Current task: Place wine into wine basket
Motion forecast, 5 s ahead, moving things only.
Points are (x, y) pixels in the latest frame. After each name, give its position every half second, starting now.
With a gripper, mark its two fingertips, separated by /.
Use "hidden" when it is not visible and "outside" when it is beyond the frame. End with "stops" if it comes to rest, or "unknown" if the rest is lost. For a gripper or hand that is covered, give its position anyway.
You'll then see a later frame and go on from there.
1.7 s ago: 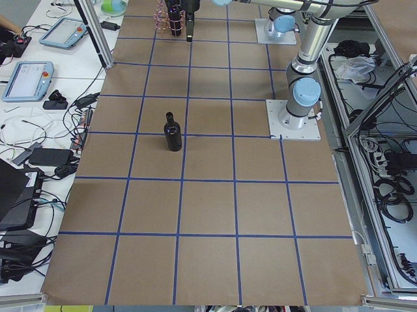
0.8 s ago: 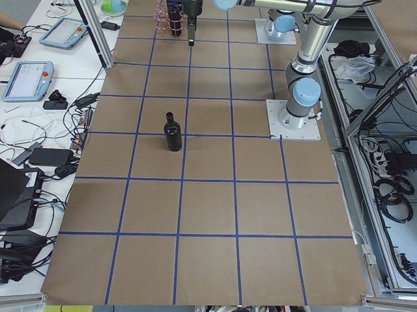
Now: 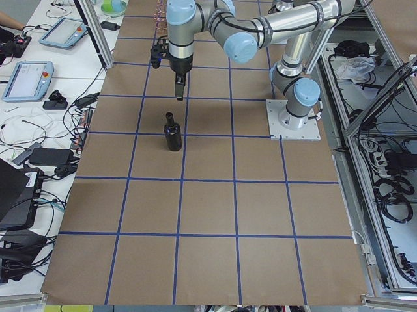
dark wine bottle: (173, 134) (173, 134) (173, 134) (173, 134) (173, 134) (173, 134) (173, 134) (173, 135) (180, 112) (187, 90) (195, 75)
robot's left gripper: (180, 100)/(183, 83) (170, 121)/(172, 104) (166, 128)/(169, 110) (166, 124)/(168, 109) (167, 124)/(169, 112) (170, 126)/(171, 116) (171, 126)/(172, 118) (171, 124)/(172, 118) (173, 114)/(173, 109) (185, 78)/(184, 73) (201, 54)/(200, 50)

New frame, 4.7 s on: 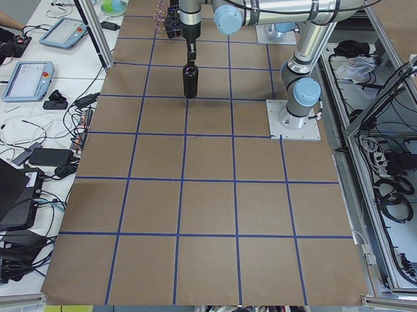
dark wine bottle: (190, 79) (200, 71) (211, 63) (217, 59) (220, 60) (223, 60) (224, 62) stops
robot's left gripper: (193, 63)/(192, 58) (208, 49)/(206, 45) (217, 44)/(214, 40) (222, 44)/(219, 41) (225, 44)/(221, 41) (225, 46)/(222, 43) stops

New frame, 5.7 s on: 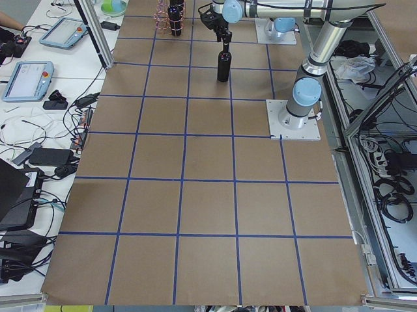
robot's left gripper: (224, 48)/(219, 42) (211, 43)/(206, 32) (197, 44)/(197, 30) (191, 53)/(194, 38) (191, 56)/(194, 41) (192, 60)/(194, 45) (192, 64)/(194, 49) (193, 67)/(195, 52) stops
robot's right gripper: outside outside outside outside outside (209, 1)/outside (215, 21)/(214, 11) (220, 36)/(217, 25) (223, 41)/(220, 30) (224, 45)/(221, 34) (225, 47)/(221, 37)

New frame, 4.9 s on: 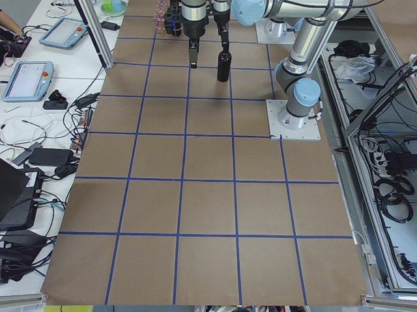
dark wine bottle: (224, 64) (224, 64) (224, 64) (224, 64) (225, 64) (225, 64) (223, 63) (212, 50) (205, 31) hidden hidden
robot's left gripper: (194, 68)/(195, 53) (194, 68)/(195, 53) (194, 68)/(195, 53) (194, 68)/(196, 53) (194, 68)/(196, 53) (194, 68)/(196, 53) (194, 68)/(196, 53) (194, 68)/(196, 52) (195, 66)/(196, 50) (195, 64)/(196, 48) (195, 49)/(195, 35)
robot's right gripper: (224, 47)/(221, 36) (225, 50)/(222, 40) (227, 53)/(224, 44) (228, 53)/(226, 46) (228, 54)/(225, 47) (228, 53)/(226, 49) (226, 51)/(225, 47) (216, 37)/(214, 34) (206, 7)/(204, 4) outside outside

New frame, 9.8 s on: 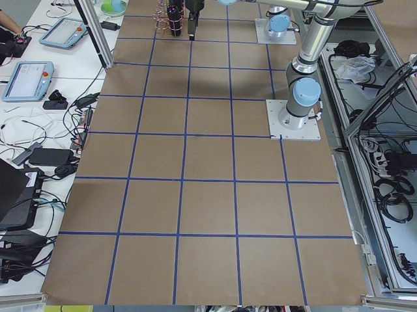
copper wire wine basket: (168, 18) (169, 17) (169, 16) (166, 15) (162, 13) stops

